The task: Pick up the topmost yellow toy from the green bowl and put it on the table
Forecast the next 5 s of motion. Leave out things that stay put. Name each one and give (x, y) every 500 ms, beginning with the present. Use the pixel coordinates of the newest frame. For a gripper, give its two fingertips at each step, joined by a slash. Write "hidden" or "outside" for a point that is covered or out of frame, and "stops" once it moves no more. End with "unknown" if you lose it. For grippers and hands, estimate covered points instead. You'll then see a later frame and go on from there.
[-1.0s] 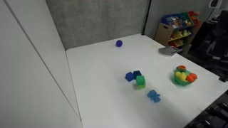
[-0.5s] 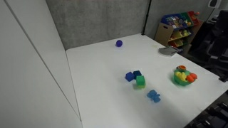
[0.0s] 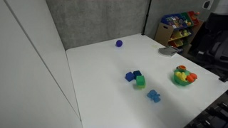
yellow toy animal: (181, 76) (181, 76) (181, 76) (181, 76) (181, 76) (181, 76) (181, 74) (182, 72) (180, 69) (177, 74) (178, 94)
gripper: (210, 51)/(201, 58) (207, 50)/(198, 56) (199, 54)/(191, 60) (194, 62)/(186, 67) (192, 69)/(184, 74) (188, 71)/(181, 76) (184, 75)/(180, 78) (184, 73)/(182, 74) (182, 67)/(181, 68) (180, 65)/(176, 69) (190, 57)/(181, 64)

